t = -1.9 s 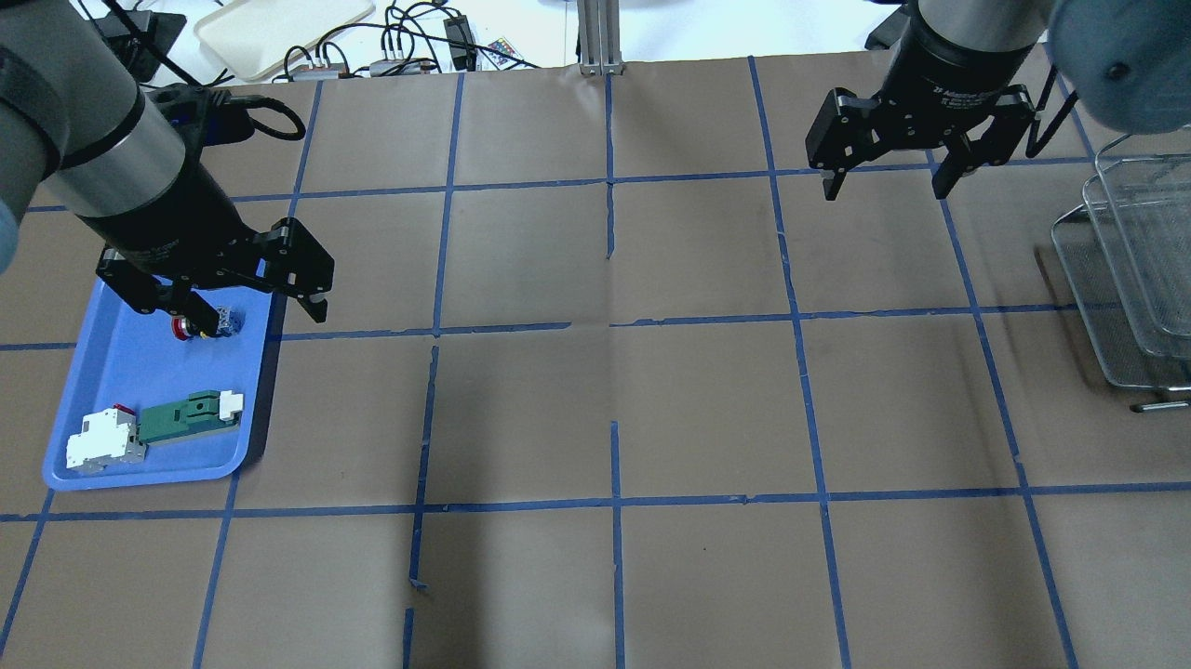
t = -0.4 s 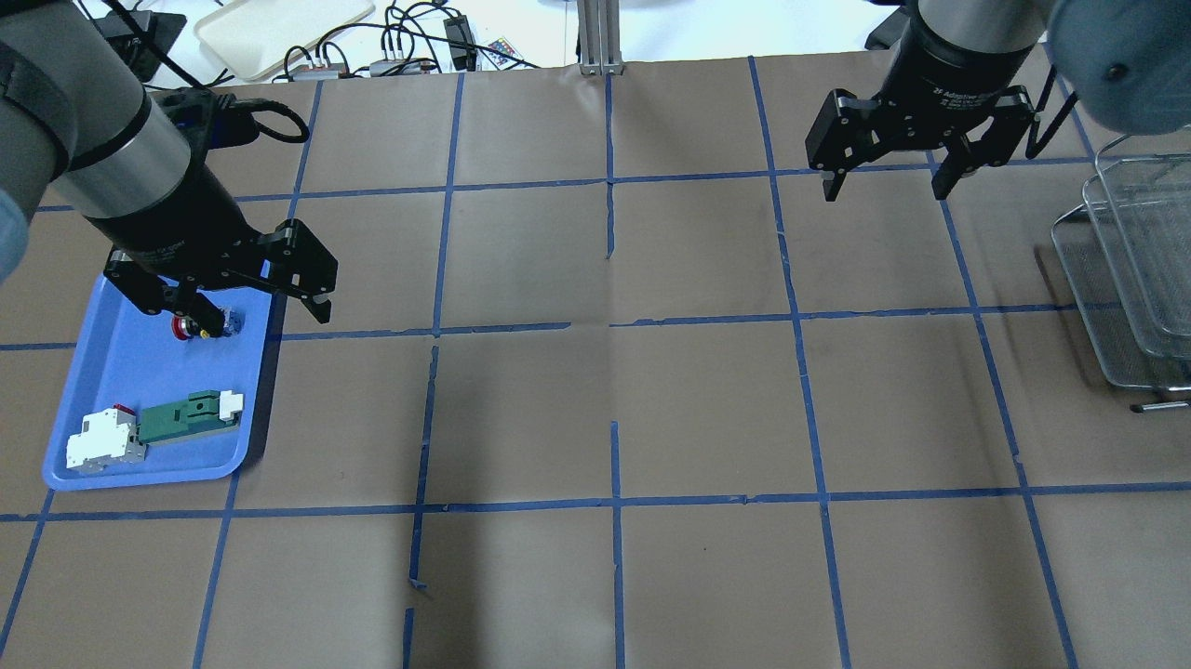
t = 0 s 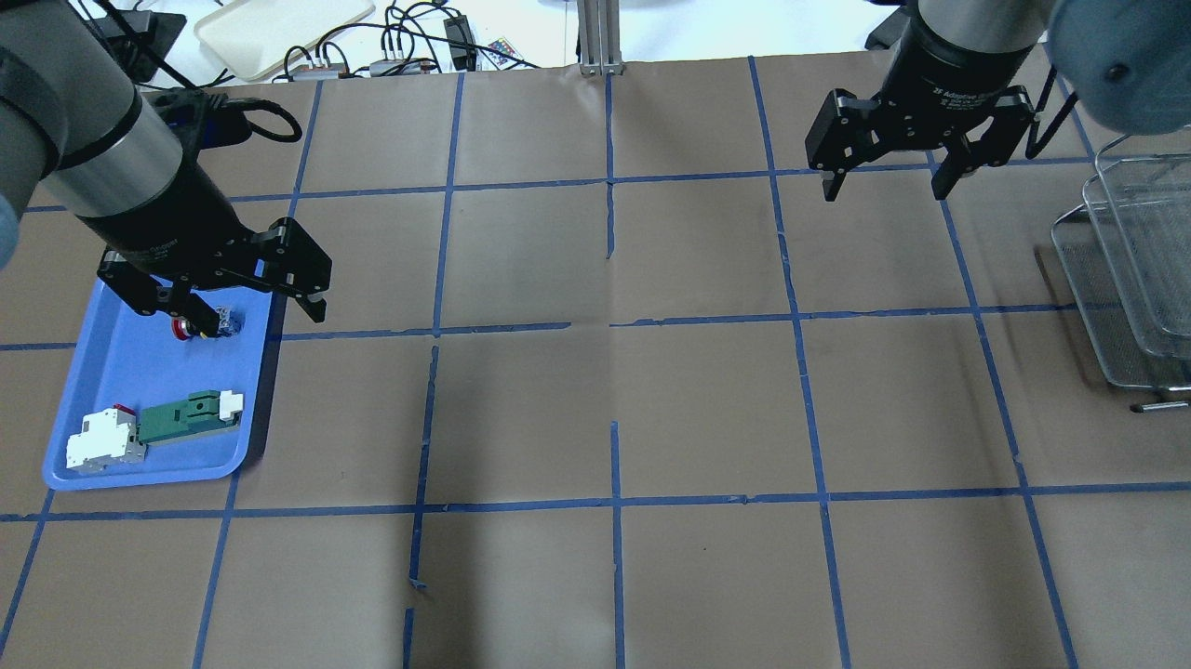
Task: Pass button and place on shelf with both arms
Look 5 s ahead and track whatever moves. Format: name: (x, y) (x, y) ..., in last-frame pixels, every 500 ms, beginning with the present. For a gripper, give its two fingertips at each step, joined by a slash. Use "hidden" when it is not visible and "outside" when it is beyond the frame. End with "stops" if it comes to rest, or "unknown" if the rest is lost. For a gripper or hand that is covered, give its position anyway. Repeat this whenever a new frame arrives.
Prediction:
robot's left gripper: (221, 328)/(319, 314) (170, 317)/(262, 288) (56, 311)/(136, 256) (31, 330)/(83, 261) (71, 333)/(92, 265) (115, 340)/(125, 278) (142, 350)/(149, 291) (152, 349)/(159, 292) (168, 350)/(174, 294) (179, 348)/(185, 292) (184, 347)/(189, 295)

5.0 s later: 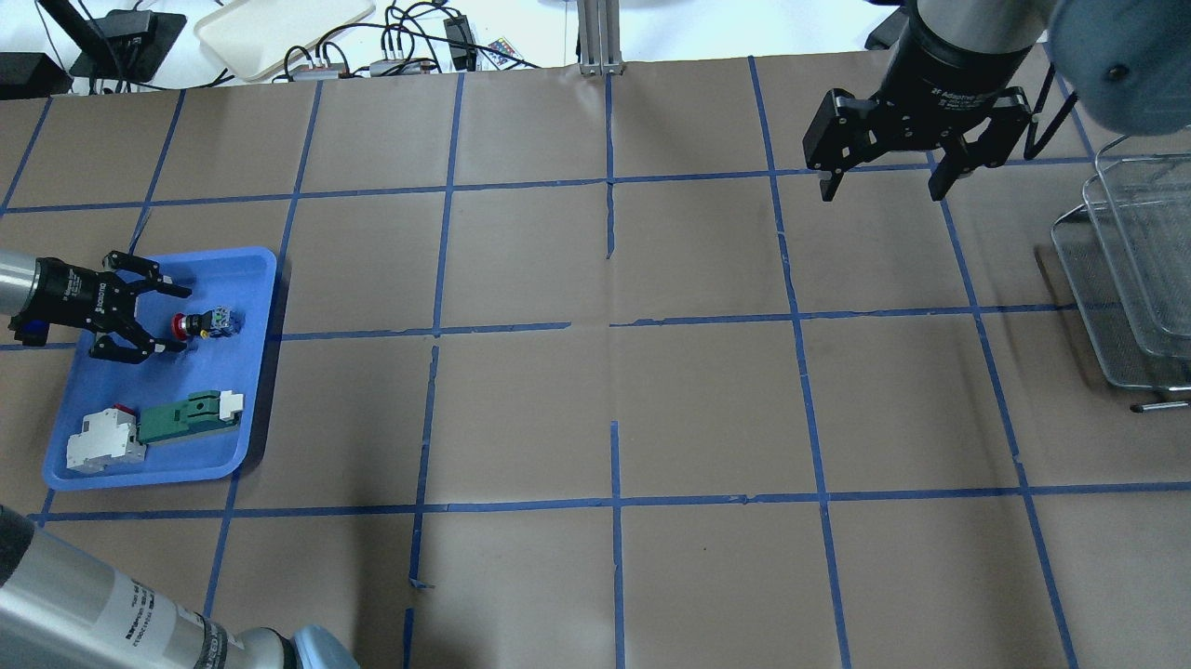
red push button: (203, 323) (204, 319) (216, 291) (303, 235) (449, 203) (576, 183) (641, 184) (672, 187) (693, 191) (707, 192) (706, 189)
robot's left gripper: (185, 346)/(189, 296) (194, 336)/(197, 311) (203, 304)/(207, 278) (276, 244)/(282, 215) (423, 208)/(427, 178) (565, 204)/(565, 173) (625, 210)/(623, 178) (665, 218)/(661, 186) (682, 221)/(677, 188) stops
robot's right gripper: (830, 194)/(931, 192) (830, 194)/(931, 192) (830, 194)/(930, 192) (829, 184)/(928, 179) (822, 176)/(912, 155) (791, 192)/(859, 147) (774, 251)/(799, 174) (760, 250)/(754, 166) (740, 230)/(731, 151) (734, 236)/(725, 162) (727, 230)/(721, 176)

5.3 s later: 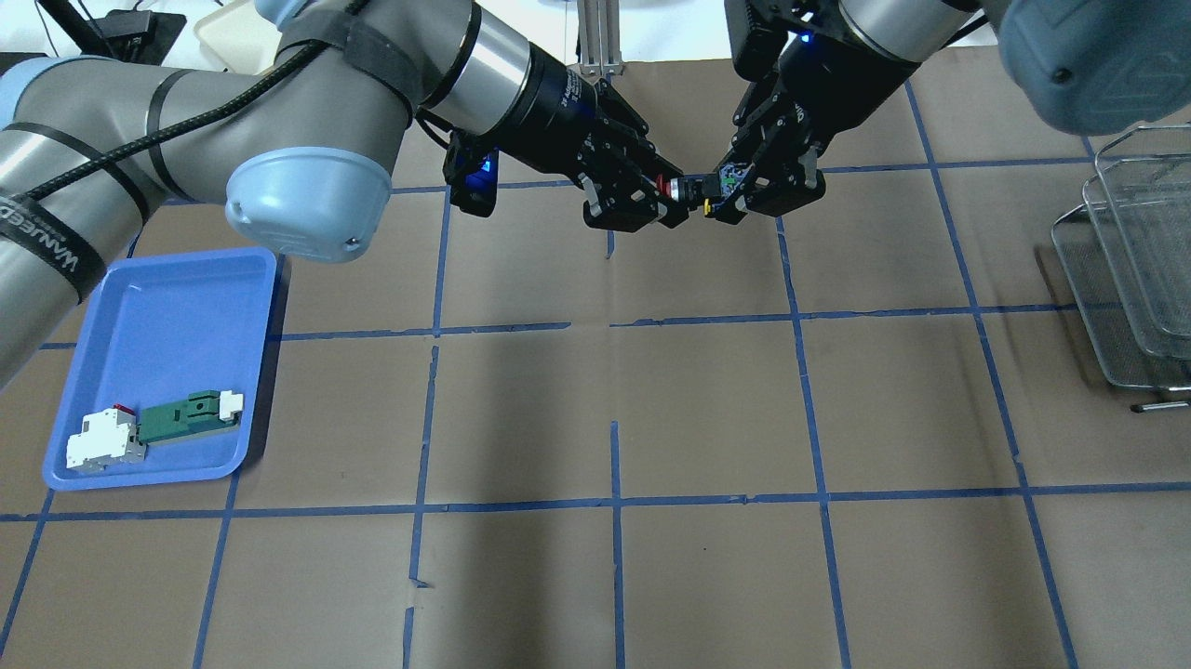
red push button: (705, 188) (705, 188) (714, 185) (797, 169) (1019, 144) (1173, 177) (1178, 201) (1184, 224) stops
robot's left gripper: (682, 219)/(678, 185) (678, 221)/(673, 186) (660, 238)/(649, 163) (599, 232)/(597, 156) (388, 247)/(434, 181) (301, 241)/(383, 199) (261, 277)/(355, 257) (226, 305)/(324, 299) (219, 299)/(317, 297) stops
robot's right gripper: (724, 220)/(719, 186) (724, 217)/(719, 183) (728, 213)/(724, 179) (838, 183)/(835, 151) (1045, 154)/(1042, 121) outside outside outside outside (992, 178)/(1037, 106) (844, 179)/(924, 126)

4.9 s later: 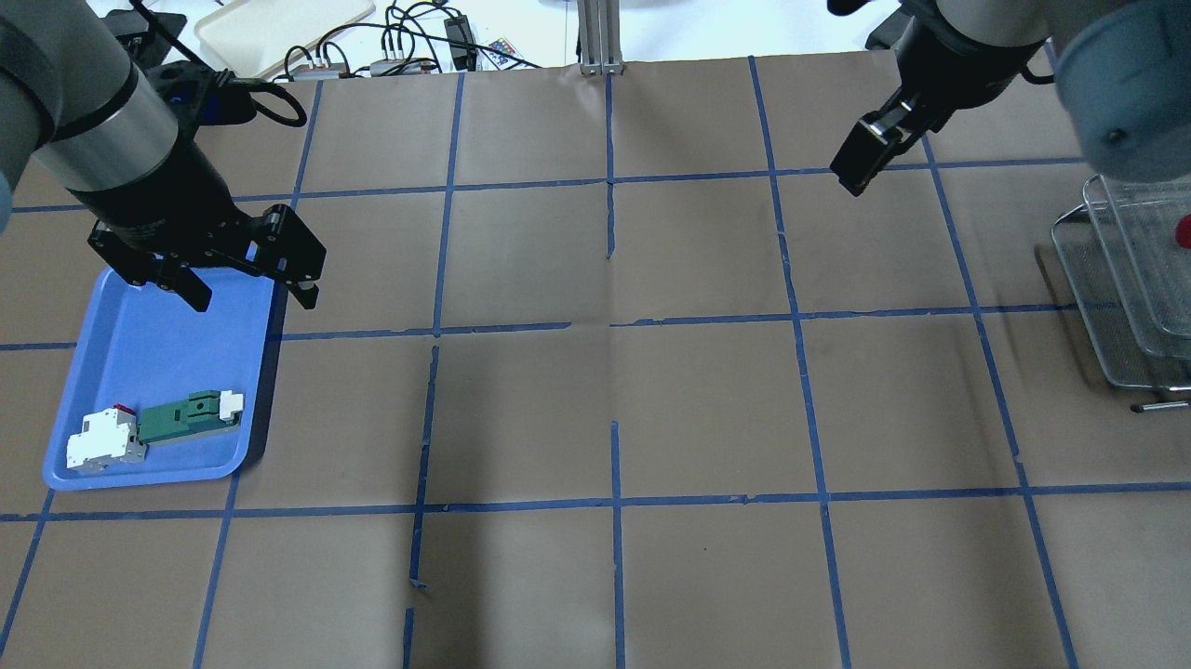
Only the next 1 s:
robot's right gripper: (858, 184)/(929, 123) (844, 160)/(942, 135) (841, 184)/(943, 178)

